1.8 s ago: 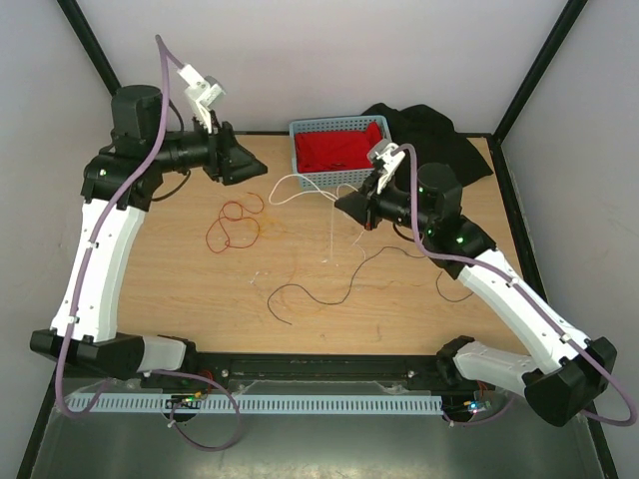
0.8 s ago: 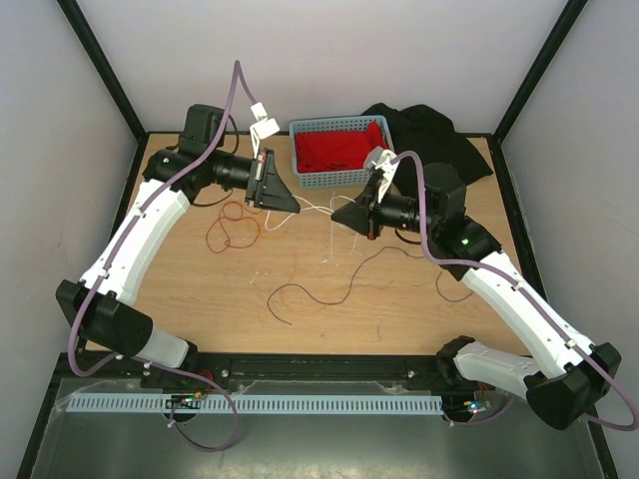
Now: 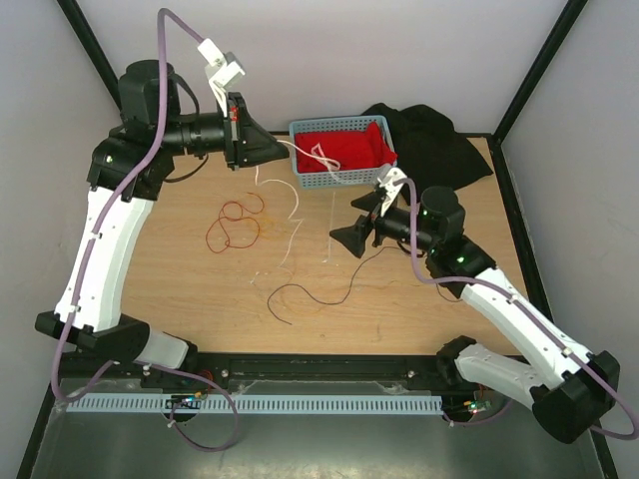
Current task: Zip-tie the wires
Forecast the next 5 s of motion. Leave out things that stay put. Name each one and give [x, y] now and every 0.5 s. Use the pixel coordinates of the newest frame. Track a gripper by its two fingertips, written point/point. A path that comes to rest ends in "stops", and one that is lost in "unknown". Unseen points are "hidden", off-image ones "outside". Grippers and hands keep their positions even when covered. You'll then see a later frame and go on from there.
white wire: [298, 182] [291, 173] [286, 165] [270, 154] [282, 178] [304, 212] [329, 243] [368, 259] stops
robot's left gripper: [288, 150]/[288, 151] [285, 133]/[285, 134] [283, 118]/[283, 118] [256, 94]/[256, 95] [199, 126]/[199, 126] [226, 217]/[227, 217] [254, 257]/[254, 257] [244, 271]/[267, 263] [265, 255]/[289, 257] [306, 237]/[328, 243] [326, 238]/[339, 242]
robot's right gripper: [330, 232]/[349, 203] [305, 242]/[317, 211] [279, 252]/[292, 227] [273, 241]/[273, 241] [350, 197]/[350, 197] [397, 202]/[397, 202] [423, 217]/[423, 217] [428, 219]/[428, 219] stops

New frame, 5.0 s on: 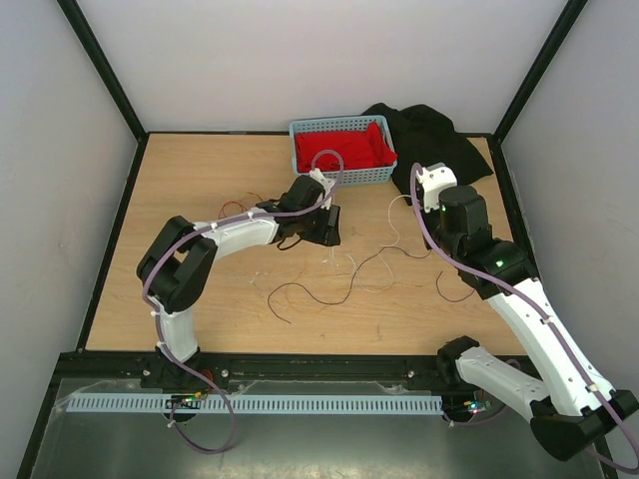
white wire: [371, 257] [371, 257] [367, 247] [357, 226] [374, 248] [386, 263] stops
robot's left gripper: [325, 238]/[339, 242] [328, 242]/[336, 245] [327, 242]/[327, 242] [283, 193]/[284, 193] [234, 235]/[235, 235] [260, 261]/[261, 261] [265, 275]/[265, 274] [264, 277]/[264, 277] [259, 277]/[266, 275] [232, 231]/[253, 226] [238, 202]/[257, 199]
robot's right gripper: [428, 221]/[428, 221] [429, 221]/[429, 221] [431, 221]/[431, 221] [467, 217]/[467, 217] [555, 230]/[555, 230] [541, 243]/[541, 243] [524, 256]/[524, 256] [505, 250]/[526, 260] [451, 194]/[480, 202] [390, 209]/[417, 210] [382, 215]/[409, 214]

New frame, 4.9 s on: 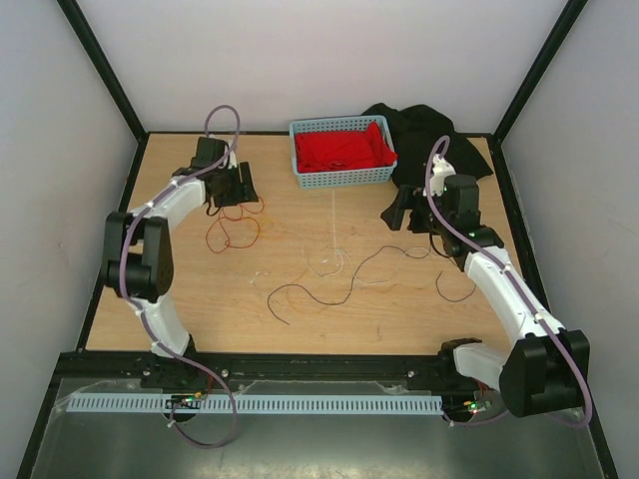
red wire: [235, 224] [235, 224] [235, 224] [243, 195] [228, 151] [197, 171] [228, 187] [230, 173] [234, 179] [226, 156] [211, 193]
yellow wire: [266, 226] [266, 226] [266, 226] [257, 190] [230, 141] [201, 145] [226, 165] [230, 156] [233, 162] [196, 124] [169, 100]
robot's left gripper: [237, 202]/[257, 199] [255, 201]/[267, 199] [262, 206]/[269, 205] [261, 178]/[261, 178] [216, 84]/[216, 84] [211, 95]/[211, 95] [228, 115]/[228, 115] [224, 111]/[225, 111] [222, 110]/[222, 110] [152, 51]/[153, 51] outside
robot's right gripper: [382, 215]/[409, 214] [381, 218]/[408, 216] [381, 219]/[408, 216] [373, 212]/[399, 210] [329, 204]/[352, 194] [304, 193]/[326, 179] [266, 201]/[287, 181] [245, 218]/[265, 195] [252, 196]/[258, 189] [263, 213]/[263, 213] [260, 224]/[260, 224]

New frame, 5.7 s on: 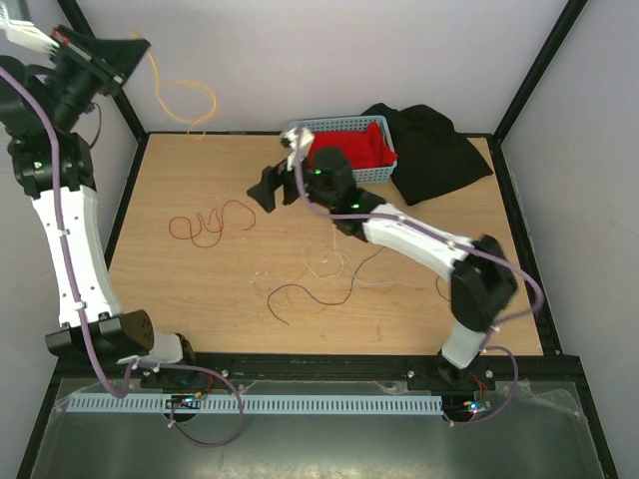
yellow wire: [180, 96] [251, 157] [269, 170] [270, 175] [300, 173] [328, 175] [322, 157] [319, 155] [326, 163] [327, 169] [326, 178]
robot's left gripper: [145, 40]/[145, 40] [228, 103]/[228, 103] [257, 122]/[257, 122] [261, 124]/[262, 124] [266, 153]/[272, 151] [264, 184]/[277, 185] [263, 229]/[280, 240] [259, 234]/[283, 244] [292, 270]/[315, 281] [294, 260]/[318, 266] [295, 264]/[316, 267]
robot's right gripper: [250, 190]/[274, 172] [281, 197]/[301, 181] [286, 190]/[302, 179] [289, 177]/[289, 177] [320, 144]/[320, 144] [329, 101]/[329, 101] [339, 83]/[339, 83] [331, 71]/[331, 71] [332, 71]/[332, 71] [342, 75]/[342, 75] [338, 80]/[338, 80]

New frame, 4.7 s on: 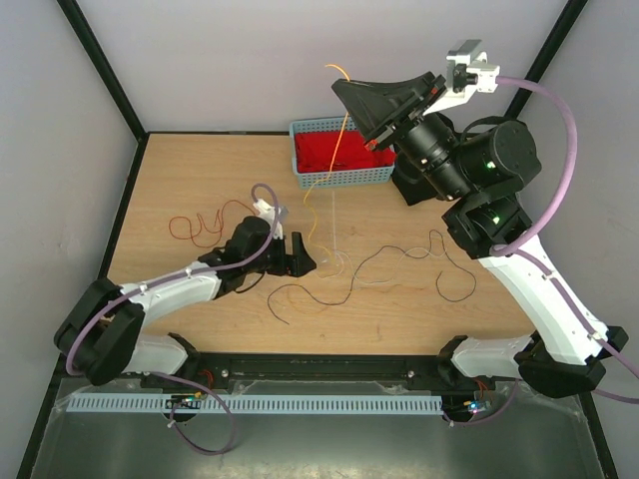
yellow wire: [326, 180] [327, 177] [328, 175] [341, 168] [384, 218] [391, 264] [388, 270] [385, 276] stops
robot's left gripper: [291, 262]/[315, 265] [299, 265]/[321, 268] [314, 260]/[326, 262] [311, 269]/[312, 269] [280, 255]/[280, 255] [277, 277]/[277, 277] [279, 287]/[279, 287] [282, 297]/[282, 297] [280, 298]/[281, 298] [276, 296]/[287, 295] [254, 254]/[272, 250]
robot's right gripper: [338, 79]/[338, 79] [340, 80]/[340, 80] [338, 81]/[338, 81] [374, 75]/[374, 75] [503, 139]/[503, 139] [543, 203]/[543, 203] [521, 237]/[521, 237] [508, 247]/[508, 247] [489, 241]/[502, 249] [473, 201]/[500, 217] [444, 191]/[469, 203]

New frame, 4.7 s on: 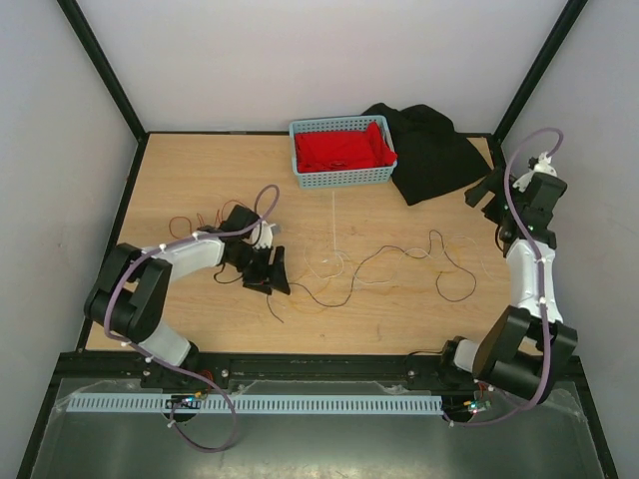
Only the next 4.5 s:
red wire: [211, 224] [211, 224] [211, 224] [211, 224] [229, 191] [244, 166] [241, 160] [226, 146] [218, 147] [213, 150]
robot's left gripper: [272, 292]/[288, 291] [235, 223]/[253, 217] [213, 213]/[227, 208] [219, 218]/[222, 217] [211, 154]/[212, 154] [202, 79]/[202, 79] [189, 48]/[189, 48] [185, 38]/[185, 38] [181, 35]/[182, 35] [178, 34]/[178, 34]
robot's right gripper: [468, 192]/[495, 207] [426, 190]/[451, 200] [417, 193]/[441, 202] [414, 191]/[437, 200] [386, 189]/[407, 192] [323, 192]/[343, 180] [284, 205]/[302, 189] [258, 240]/[274, 221] [245, 244]/[263, 228] [240, 253]/[257, 238]

